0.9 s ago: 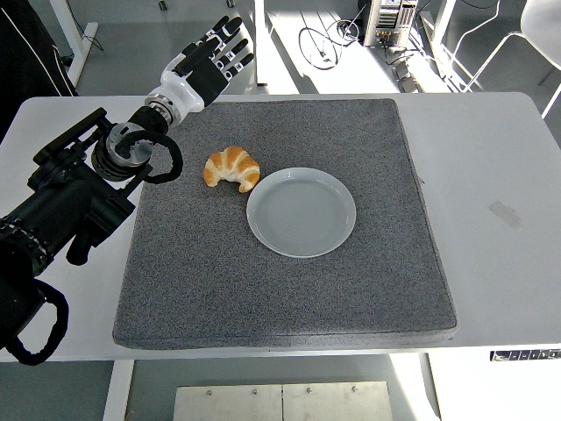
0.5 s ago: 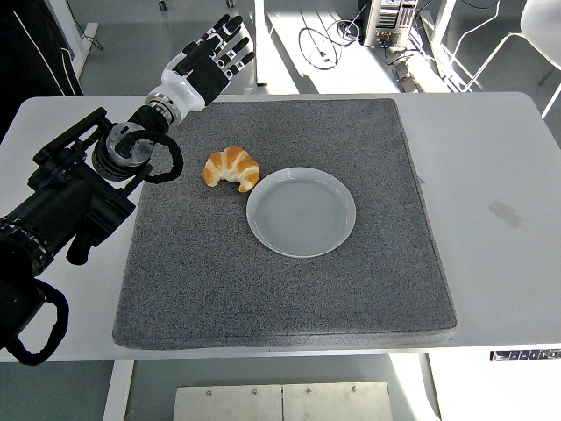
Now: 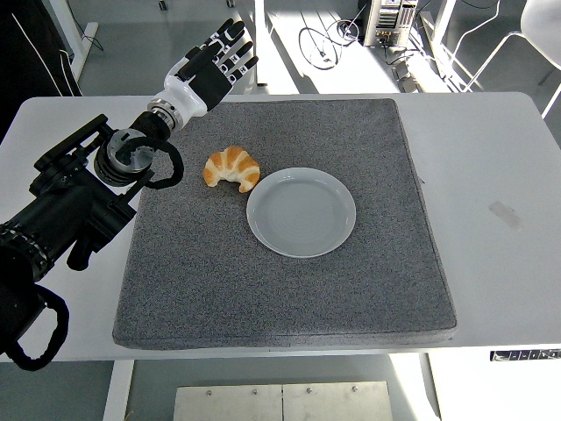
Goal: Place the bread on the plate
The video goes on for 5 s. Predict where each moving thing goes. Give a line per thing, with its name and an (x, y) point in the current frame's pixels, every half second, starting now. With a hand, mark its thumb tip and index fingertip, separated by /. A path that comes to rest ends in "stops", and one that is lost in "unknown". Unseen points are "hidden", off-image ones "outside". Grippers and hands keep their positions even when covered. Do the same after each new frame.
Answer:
croissant: (232, 168) (232, 168) (232, 168) (232, 168) (232, 168) (232, 168) (232, 168) (232, 168) (232, 171) (236, 150) (263, 130)
black and white robot hand: (243, 23)/(231, 19) (275, 30)/(265, 24) (242, 76)/(227, 37) (216, 123)/(224, 51) (209, 168)/(233, 105) (226, 186)/(251, 127) (229, 189)/(252, 130) (231, 190)/(254, 132) (231, 189)/(252, 148) (236, 163)/(253, 135) (263, 144)/(282, 115)

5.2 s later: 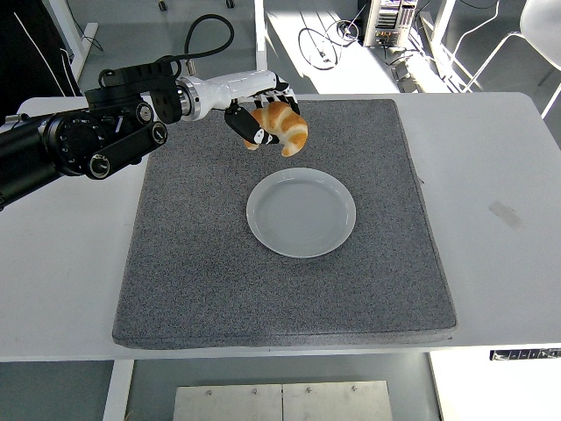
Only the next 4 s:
croissant: (278, 126) (315, 174) (313, 195) (303, 203) stops
black and white robot hand: (278, 140)/(298, 111) (313, 185)/(338, 162) (311, 206)/(337, 184) (302, 214)/(327, 193) (299, 220)/(343, 170) (330, 170)/(376, 102) (317, 83)/(321, 15) (247, 33)/(210, 0) (224, 32)/(197, 27)

